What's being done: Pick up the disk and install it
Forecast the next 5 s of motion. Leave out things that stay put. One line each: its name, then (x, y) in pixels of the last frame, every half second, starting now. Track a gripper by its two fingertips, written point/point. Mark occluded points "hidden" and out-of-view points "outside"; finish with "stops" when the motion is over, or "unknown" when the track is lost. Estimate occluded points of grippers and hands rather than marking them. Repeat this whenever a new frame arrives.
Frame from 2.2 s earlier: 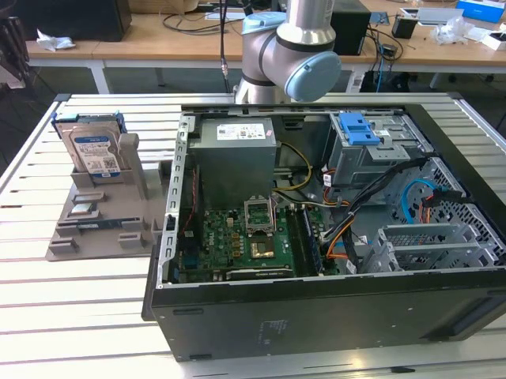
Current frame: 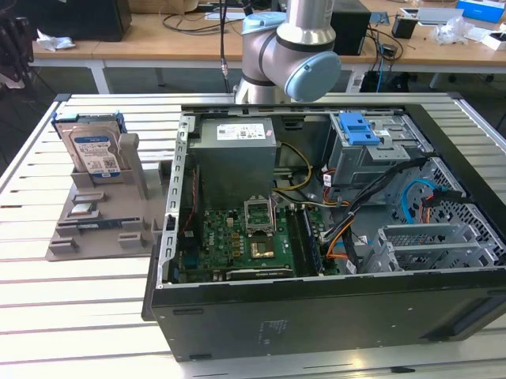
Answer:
gripper: (30, 101)/(30, 101) (30, 101)/(30, 101) (33, 96)/(27, 106) (34, 93)/(24, 107) (36, 91)/(27, 106) (40, 89)/(31, 103) (42, 89)/(32, 102) (43, 90)/(34, 103) stops

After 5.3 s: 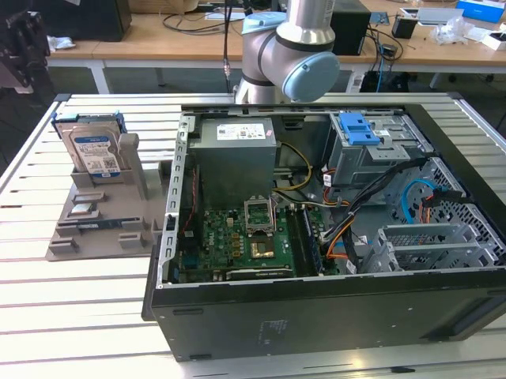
gripper: (47, 92)/(38, 106) (47, 93)/(38, 106) (48, 93)/(39, 107) (66, 100)/(59, 113) (74, 109)/(67, 122) (76, 111)/(70, 124) (78, 113)/(72, 126) (79, 118)/(74, 131) (81, 124)/(76, 137) (82, 129)/(77, 142) (82, 129)/(77, 142)

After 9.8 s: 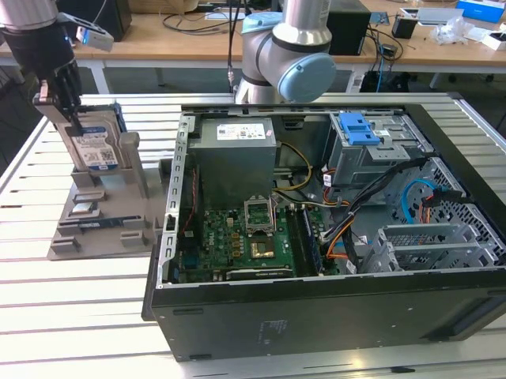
hard disk in blue caddy: (93, 140) (91, 135) (90, 130) (88, 125) (87, 120) (85, 114) (82, 104) (79, 95) (76, 87) (73, 78) (70, 70)
gripper: (79, 126)/(76, 135) (77, 121)/(74, 130) (75, 116)/(71, 125) (73, 109)/(68, 118) (70, 103)/(66, 112) (67, 96)/(62, 105) (63, 87)/(58, 96) (59, 77)/(54, 85) (55, 67)/(50, 76) (51, 59)/(46, 67) (47, 50)/(42, 58)

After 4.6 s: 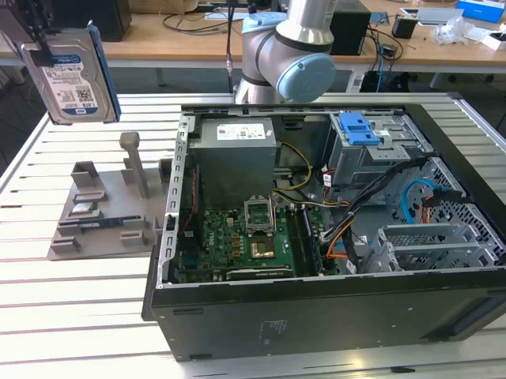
hard disk in blue caddy: (72, 77) (69, 69) (66, 60) (62, 51) (58, 41) (54, 33) (51, 25) (48, 18) (46, 13) (43, 8) (41, 5)
gripper: (51, 57)/(45, 66) (47, 48)/(41, 56) (44, 41)/(38, 49) (39, 30)/(32, 37) (33, 17)/(26, 24) (28, 5)/(21, 12) outside outside outside outside outside

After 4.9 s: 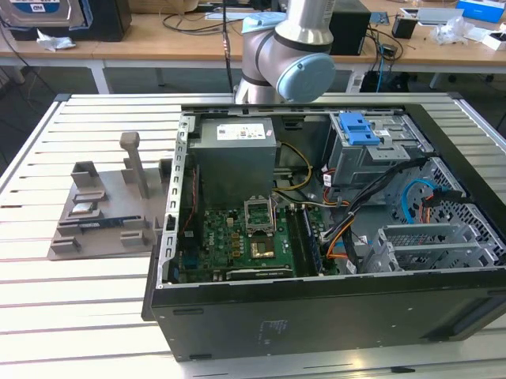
hard disk in blue caddy: (41, 5) (41, 4) (42, 4) (46, 4) (66, 6) (81, 6) (102, 7) (123, 10) (138, 14) (152, 17) (166, 21)

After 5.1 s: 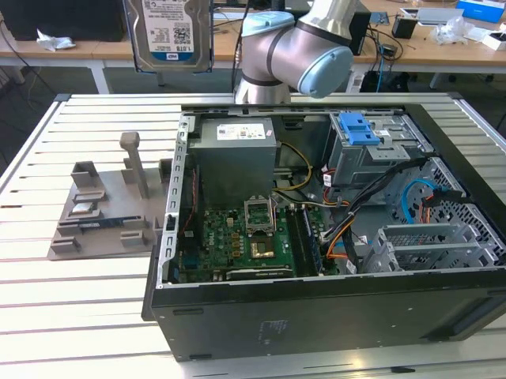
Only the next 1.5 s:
hard disk in blue caddy: (169, 22) (182, 26) (195, 31) (206, 34)
gripper: outside outside/(163, 3) (178, 3)/(178, 10) (188, 10)/(188, 18)

